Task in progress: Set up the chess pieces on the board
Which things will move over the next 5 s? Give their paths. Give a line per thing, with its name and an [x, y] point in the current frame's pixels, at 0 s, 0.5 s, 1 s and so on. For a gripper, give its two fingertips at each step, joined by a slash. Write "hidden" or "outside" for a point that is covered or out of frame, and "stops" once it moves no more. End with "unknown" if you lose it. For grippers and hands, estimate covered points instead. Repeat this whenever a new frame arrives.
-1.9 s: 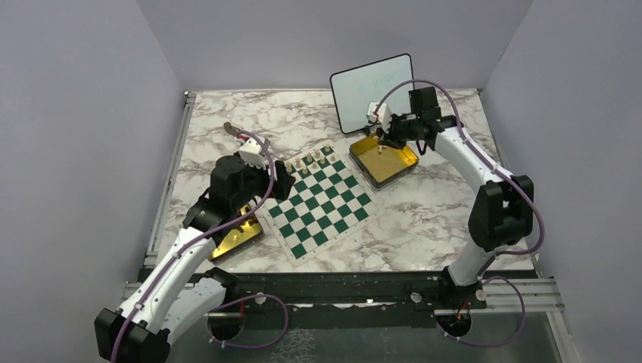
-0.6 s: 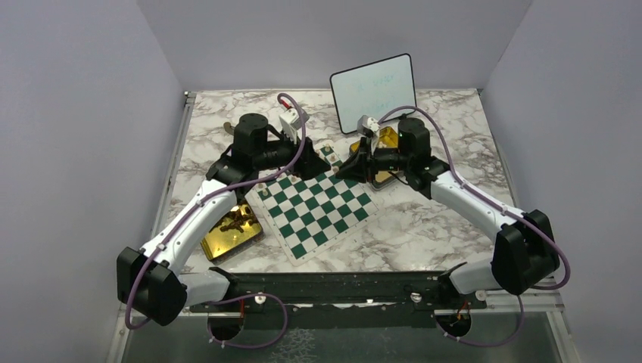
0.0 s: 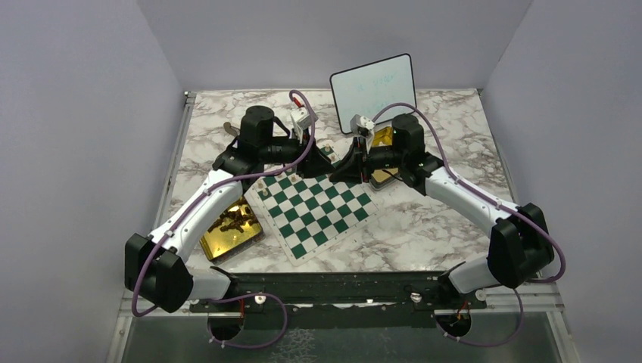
white chess pawn: [330, 178] [330, 178] [330, 176] [318, 163] hidden hidden hidden hidden hidden hidden hidden
robot's left gripper: [332, 161]/[336, 168] [331, 166]/[334, 171] [333, 170]/[333, 171] [321, 161]/[321, 161] [291, 152]/[291, 152] [267, 164]/[267, 164] [265, 166]/[265, 166] [266, 167]/[266, 167] [267, 172]/[267, 171] stops
robot's right gripper: [330, 178]/[330, 175] [330, 178]/[330, 175] [331, 178]/[331, 175] [342, 175]/[350, 149] [357, 168]/[380, 156] [369, 169]/[395, 160] [371, 171]/[396, 162] stops

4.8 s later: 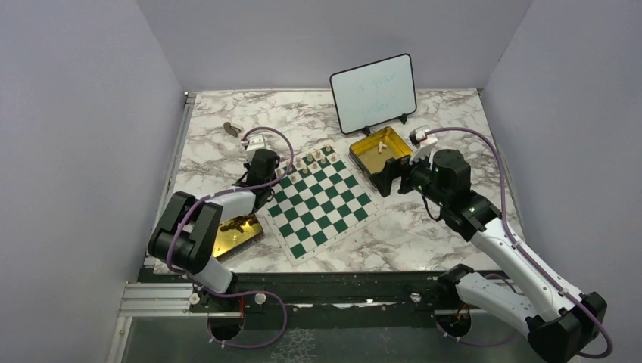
robot's left gripper: [265, 173]/[269, 172] [260, 172]/[271, 169] [255, 142]/[280, 137] [256, 168]/[285, 171] [251, 180]/[280, 186] stops
robot's right gripper: [371, 175]/[396, 164] [371, 175]/[396, 165] [369, 175]/[394, 170] [377, 168]/[387, 166] [385, 141]/[391, 140] [377, 140]/[385, 138] [376, 143]/[382, 141] [378, 147]/[382, 146] [379, 150]/[383, 150] [385, 152]/[388, 152] [385, 151]/[388, 151]

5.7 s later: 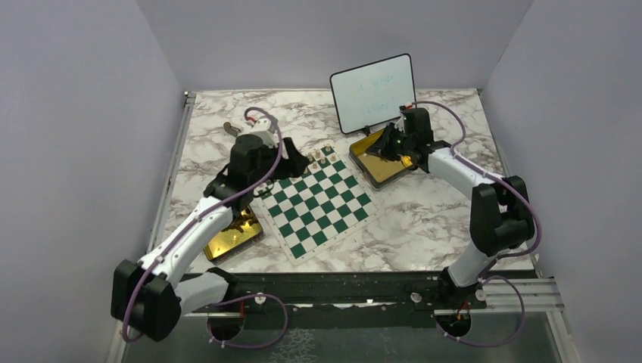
white chess pawn: [367, 152] [361, 153] hidden hidden hidden hidden [347, 190] hidden hidden hidden hidden
robot's left gripper: [290, 160]/[309, 160] [346, 154]/[358, 157] [353, 148]/[361, 151] [358, 148]/[363, 150] [359, 151]/[364, 152] [355, 153]/[363, 156] [309, 152]/[325, 153] [286, 173]/[304, 180] [276, 171]/[296, 179] stops
robot's right gripper: [368, 151]/[370, 152] [363, 151]/[365, 152] [364, 149]/[365, 150] [364, 149]/[365, 150] [364, 151]/[365, 152] [364, 153]/[365, 154] [361, 169]/[365, 169] [348, 181]/[354, 178] [344, 187]/[349, 181] [344, 189]/[348, 184] [343, 190]/[346, 186]

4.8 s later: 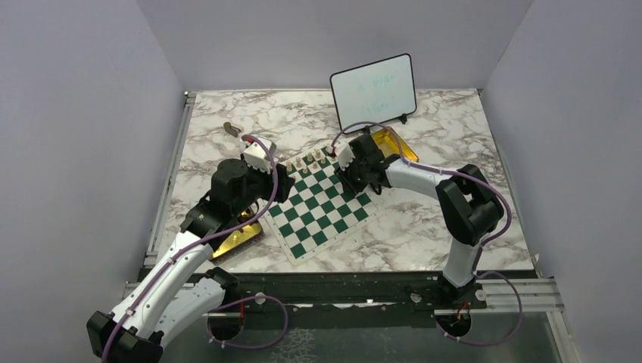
white chess pawn: hidden hidden hidden hidden hidden hidden [325, 150] [332, 150] [335, 148] [339, 151] [344, 161]
robot's left gripper: [273, 171]/[294, 179] [272, 171]/[293, 179] [272, 171]/[292, 179] [272, 171]/[292, 179] [272, 171]/[292, 178] [285, 168]/[302, 170] [305, 158]/[313, 157] [328, 155]/[335, 153] [332, 149]/[337, 148] [337, 147]/[338, 146] [343, 159]/[344, 159]
robot's right gripper: [344, 191]/[348, 186] [343, 189]/[346, 186] [345, 189]/[348, 186] [346, 191]/[349, 186] [344, 186]/[347, 184] [323, 165]/[325, 165] [328, 146]/[329, 148] [334, 141]/[334, 144] [335, 141]/[335, 143] [340, 142]/[340, 145] [351, 160]/[351, 162]

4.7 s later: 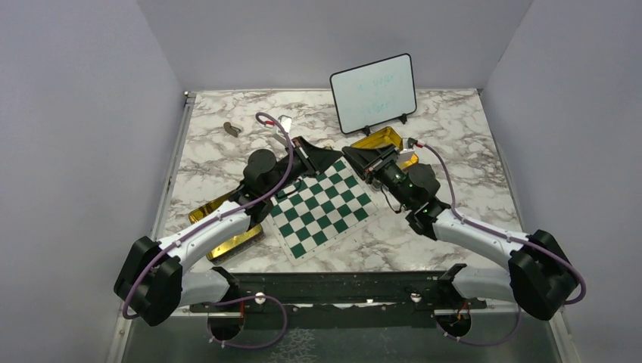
white chess pawn: [341, 153] [347, 167] [340, 164] hidden hidden hidden hidden hidden hidden hidden [279, 173]
robot's left gripper: [339, 150]/[339, 150] [346, 165]/[346, 165] [341, 165]/[342, 165] [309, 162]/[310, 163] [279, 179]/[280, 180] [271, 180]/[272, 181] [272, 180]/[273, 181] [273, 183]/[274, 184] [274, 185]/[275, 185] [274, 185]/[278, 186] [274, 174]/[284, 177]
robot's right gripper: [345, 148]/[345, 150] [353, 166]/[353, 168] [355, 174]/[356, 179] [364, 187]/[376, 193] [376, 194]/[395, 195] [382, 195]/[402, 195] [382, 194]/[403, 195] [382, 195]/[402, 195] [382, 194]/[403, 195] [382, 194]/[403, 195] [377, 195]/[399, 196]

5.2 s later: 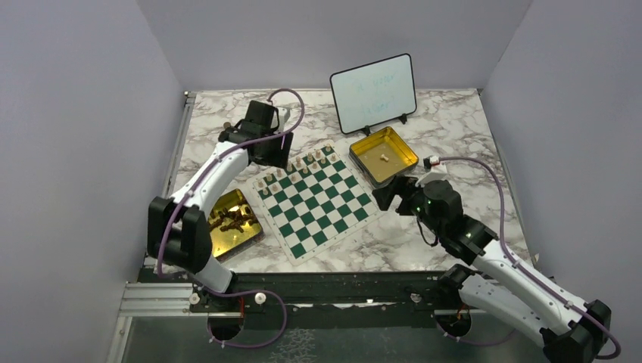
robot's left gripper: [268, 159]/[286, 164] [260, 175]/[288, 181] [266, 182]/[292, 190] [268, 181]/[293, 190] [268, 180]/[293, 189] stops
robot's right gripper: [375, 189]/[400, 192] [366, 167]/[387, 162] [381, 154]/[387, 151] [381, 157]/[388, 153] [377, 159]/[383, 155] [377, 159]/[383, 155] [377, 155]/[384, 149] [379, 163]/[385, 155] [380, 168]/[385, 158] [380, 170]/[384, 162] [380, 165]/[381, 162]

